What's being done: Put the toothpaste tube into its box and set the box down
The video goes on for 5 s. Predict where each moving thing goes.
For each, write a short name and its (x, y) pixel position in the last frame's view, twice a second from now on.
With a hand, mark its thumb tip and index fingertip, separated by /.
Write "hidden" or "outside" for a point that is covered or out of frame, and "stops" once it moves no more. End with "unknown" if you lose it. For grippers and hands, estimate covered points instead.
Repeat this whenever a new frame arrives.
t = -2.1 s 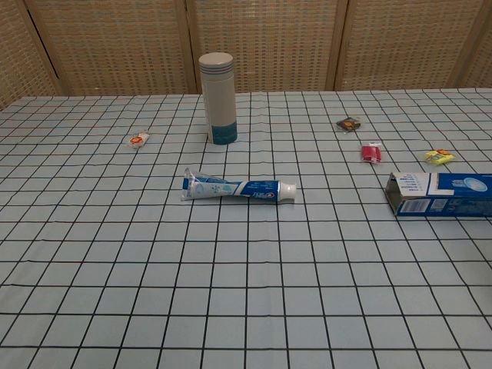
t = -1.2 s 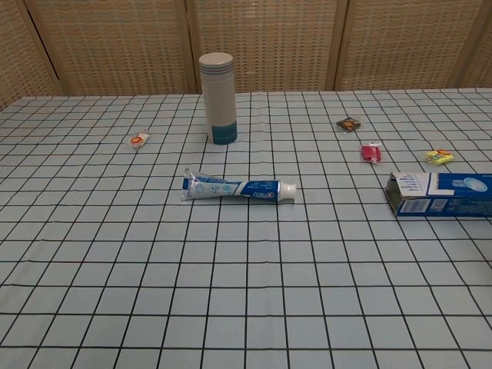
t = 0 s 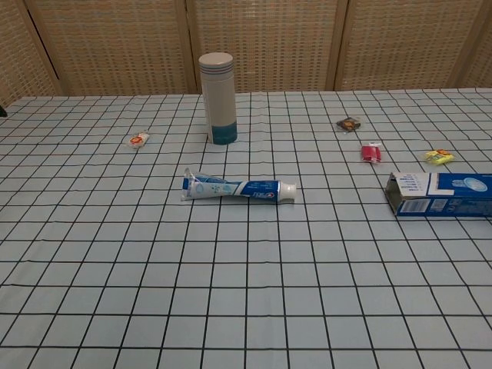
blue and white toothpaste tube: (239, 189) (239, 189) (239, 189) (239, 189) (239, 189) (238, 190) (237, 168) (198, 124) (154, 85) (142, 83) (143, 86)
left robot hand: (0, 165)/(6, 116) (91, 164)/(125, 115) (158, 176)/(185, 138) (197, 191)/(222, 159) (228, 201)/(247, 175) (223, 200)/(237, 180) (221, 170)/(229, 156) (179, 128)/(186, 112) (131, 89)/(138, 72) (119, 87)/(126, 70) (121, 90)/(128, 73)
right robot hand: outside outside outside outside outside outside outside outside outside (490, 196)/(475, 146) (490, 212)/(474, 167)

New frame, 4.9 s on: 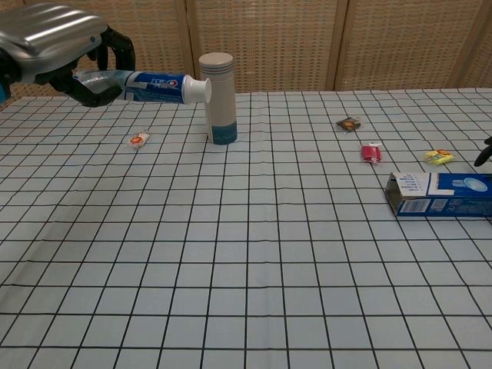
blue and white toothpaste tube: (142, 85) (146, 87) (138, 78) (133, 53) (140, 19) (165, 26) (185, 36) (200, 41) (221, 40) (256, 9) hidden
blue toothpaste box: (460, 195) (460, 195) (434, 185) (394, 139) (369, 100) (363, 93) (360, 92) (355, 89) (347, 91) (334, 70) (352, 32)
left robot hand: (121, 90)/(127, 72) (125, 91)/(131, 74) (118, 81)/(124, 65) (115, 55)/(123, 38) (123, 18)/(132, 6) (149, 23)/(159, 9) (171, 34)/(181, 18) (187, 39)/(196, 24) (208, 35)/(218, 20) (226, 0)/(240, 0) outside
right robot hand: (490, 211)/(475, 165) (484, 216)/(467, 175) (442, 201)/(441, 166) (399, 156)/(401, 118) (373, 118)/(376, 78) (367, 110)/(369, 70) (363, 109)/(366, 69) (359, 106)/(362, 66) (352, 110)/(355, 70) (337, 91)/(348, 57) (342, 41)/(358, 17)

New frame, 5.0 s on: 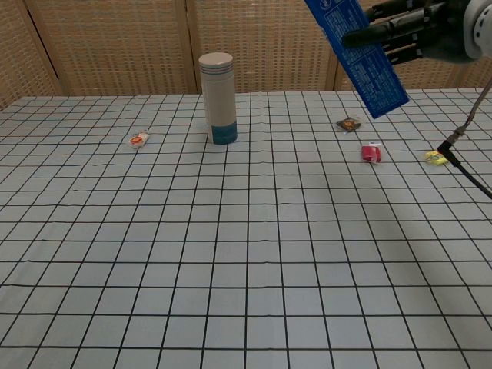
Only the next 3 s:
blue toothpaste box: (352, 32) (379, 12) (419, 47) (450, 112) (464, 175) (458, 209) (455, 210)
left robot hand: outside outside (156, 3)/(181, 0) (102, 60)/(131, 6) (61, 98)/(91, 35) (41, 121)/(70, 57) (11, 136)/(38, 65)
right robot hand: (342, 41)/(358, 17) (367, 11)/(381, 0) (417, 60)/(433, 33) (456, 127)/(462, 92) (481, 193)/(477, 156) (480, 221)/(465, 176) (490, 201)/(467, 135)

